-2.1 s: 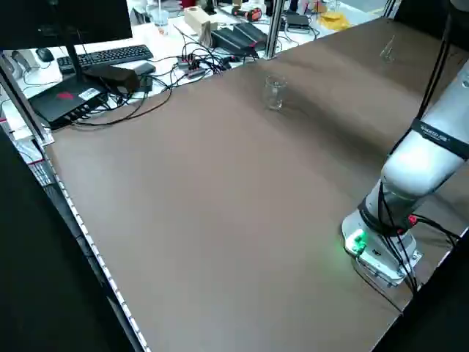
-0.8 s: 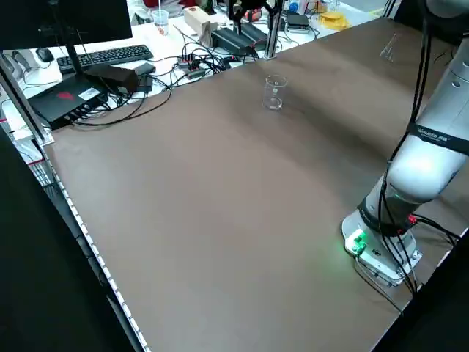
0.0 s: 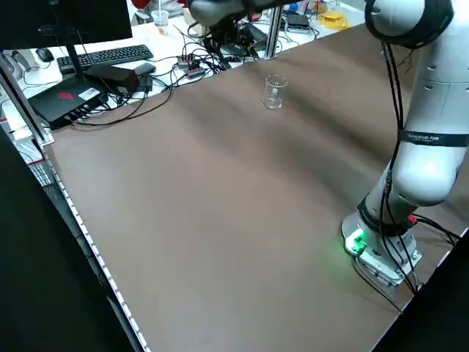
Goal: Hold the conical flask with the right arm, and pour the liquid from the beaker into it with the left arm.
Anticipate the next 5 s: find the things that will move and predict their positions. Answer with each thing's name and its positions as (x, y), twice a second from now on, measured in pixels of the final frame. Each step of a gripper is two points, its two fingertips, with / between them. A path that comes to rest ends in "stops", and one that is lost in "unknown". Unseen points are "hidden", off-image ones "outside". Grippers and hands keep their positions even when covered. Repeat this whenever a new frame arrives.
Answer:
left gripper: (226, 67)/(256, 58) (235, 73)/(262, 71) (243, 80)/(269, 84) (250, 83)/(275, 90) (255, 84)/(280, 92) (260, 85)/(285, 94) (263, 86)/(286, 95) (265, 88)/(285, 96) (266, 86)/(286, 94) (268, 83)/(288, 91) (270, 78)/(290, 86)
right gripper: outside outside outside outside outside (390, 36)/(407, 43) (390, 37)/(405, 44) (389, 39)/(402, 45) (389, 39)/(400, 44) (389, 39)/(397, 44) (387, 40)/(392, 43)

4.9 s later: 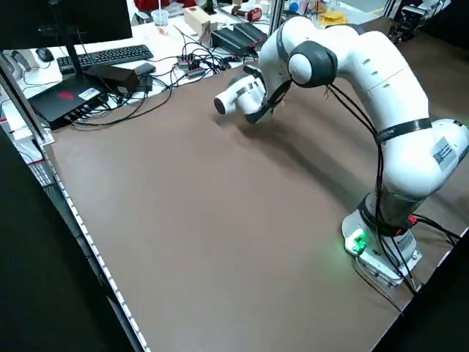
clear conical flask: hidden hidden hidden (346, 62) (338, 65) (329, 69) (326, 72) (323, 75) (321, 78) stops
left gripper: (269, 81)/(289, 89) (280, 63)/(300, 71) (291, 48)/(310, 56) (296, 46)/(311, 54) (298, 47)/(313, 57) (299, 49)/(314, 59) (300, 50)/(314, 60) stops
right gripper: (389, 40)/(394, 43) (376, 40)/(380, 44) (362, 42)/(367, 46) (348, 46)/(352, 50) (339, 49)/(342, 54) (329, 53)/(333, 58) (325, 56)/(329, 61) (323, 59)/(327, 64) (320, 62)/(324, 67) stops

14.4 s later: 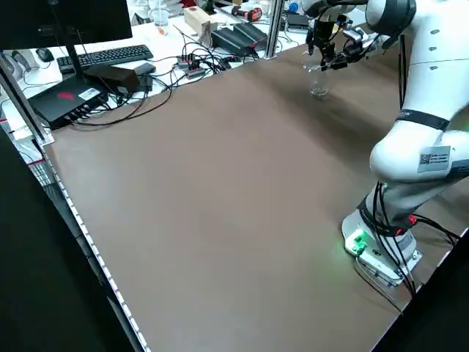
clear glass beaker: (317, 59) (316, 55) (316, 50) (307, 42) (298, 35) hidden hidden hidden hidden hidden hidden
clear conical flask: (320, 81) (320, 81) (320, 80) (319, 77) (318, 74) hidden hidden hidden hidden (385, 48) hidden
left gripper: (311, 54)/(323, 65) (310, 50)/(324, 60) (310, 45)/(326, 54) (300, 37)/(317, 46) (283, 38)/(301, 46) (266, 54)/(285, 63) (249, 71)/(269, 80) (239, 84)/(259, 93) (232, 96)/(252, 105) (224, 102)/(245, 110) (221, 101)/(242, 109)
right gripper: (320, 66)/(322, 71) (319, 65)/(322, 71) (319, 65)/(322, 70) (318, 61)/(322, 66) (320, 57)/(324, 62) (326, 54)/(330, 59) (332, 51)/(336, 56) (344, 48)/(348, 53) (359, 45)/(364, 50) (380, 37)/(385, 42) (389, 35)/(395, 40)

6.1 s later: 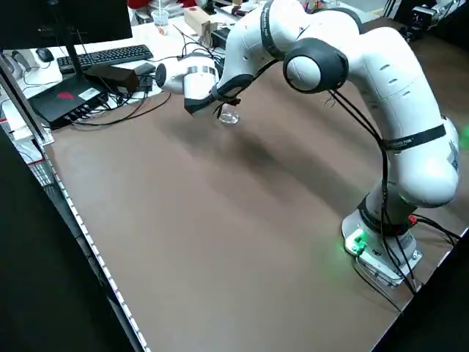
left gripper: (219, 95)/(240, 103) (215, 96)/(240, 107) (211, 98)/(239, 112) (209, 101)/(237, 116) (207, 104)/(235, 120) (205, 105)/(233, 121) (210, 86)/(239, 94) (215, 67)/(245, 66) (224, 49)/(254, 42) (247, 31)/(273, 25) (266, 16)/(289, 11)
right gripper: (396, 38)/(403, 43) (398, 34)/(409, 39) (399, 29)/(414, 35) outside outside outside outside outside outside outside outside

